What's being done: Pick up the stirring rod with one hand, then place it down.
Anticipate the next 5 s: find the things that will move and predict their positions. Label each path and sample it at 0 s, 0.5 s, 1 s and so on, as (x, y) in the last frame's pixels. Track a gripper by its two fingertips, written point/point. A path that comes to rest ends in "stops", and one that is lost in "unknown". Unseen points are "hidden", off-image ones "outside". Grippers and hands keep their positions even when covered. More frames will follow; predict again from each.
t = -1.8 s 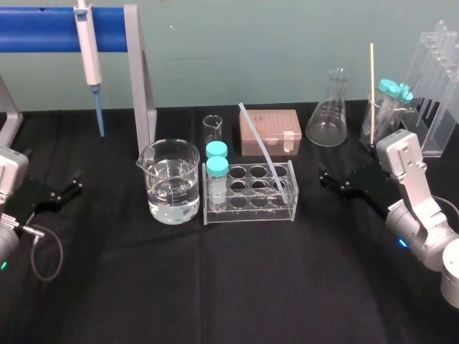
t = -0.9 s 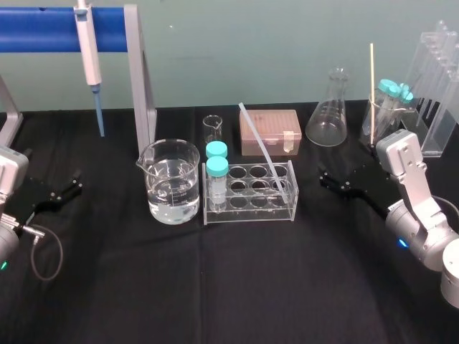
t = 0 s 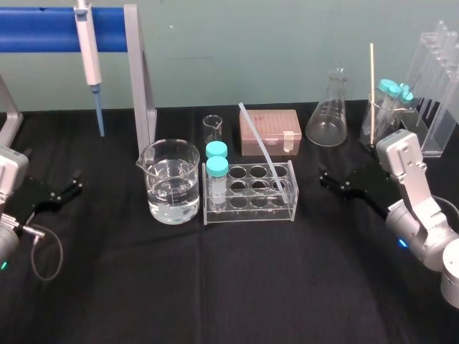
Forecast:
robot's right gripper: (319, 163)/(358, 141) (319, 163)/(358, 141) (318, 162)/(356, 139) (302, 146)/(339, 122) (280, 135)/(313, 109) (260, 127)/(289, 101) (243, 128)/(270, 103) (235, 131)/(260, 106) (234, 132)/(260, 106) (238, 128)/(256, 110) (245, 122)/(251, 116)

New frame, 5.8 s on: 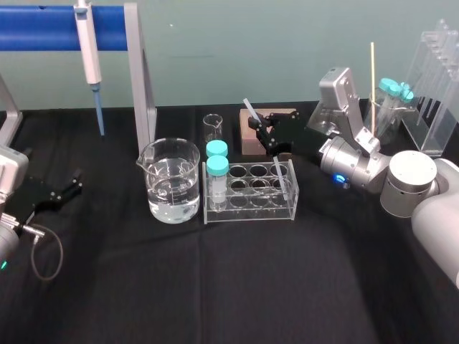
translucent white stirring rod: (271, 148) (272, 130) (281, 104) (299, 102) (311, 116) stops
robot's right gripper: (248, 120)/(251, 117) (250, 103)/(252, 100) (261, 68)/(264, 65) (285, 72)/(288, 69) (297, 84)/(301, 81) stops

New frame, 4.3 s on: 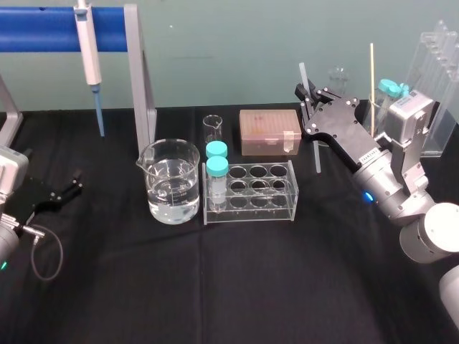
translucent white stirring rod: (313, 118) (313, 118) (313, 118) (312, 118) (308, 119) (293, 117) (282, 116) (275, 120) (272, 129) (271, 139) (271, 148)
robot's right gripper: (298, 85)/(301, 82) (298, 85)/(301, 82) (298, 85)/(301, 82) (298, 85)/(301, 82) (292, 86)/(296, 84) (276, 87)/(279, 85) (263, 85)/(267, 82) (257, 91)/(260, 88) (255, 100)/(258, 97) (253, 112)/(256, 109) (253, 122)/(256, 120)

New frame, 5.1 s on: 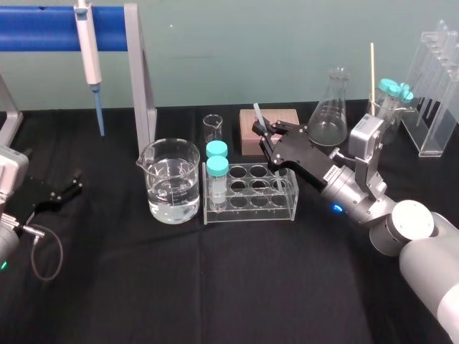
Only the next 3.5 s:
robot's right gripper: (253, 123)/(256, 120) (254, 123)/(257, 120) (252, 123)/(257, 119) (244, 128)/(261, 111) (239, 134)/(267, 106) (259, 104)/(294, 81) (296, 104)/(334, 93) (302, 125)/(340, 116)

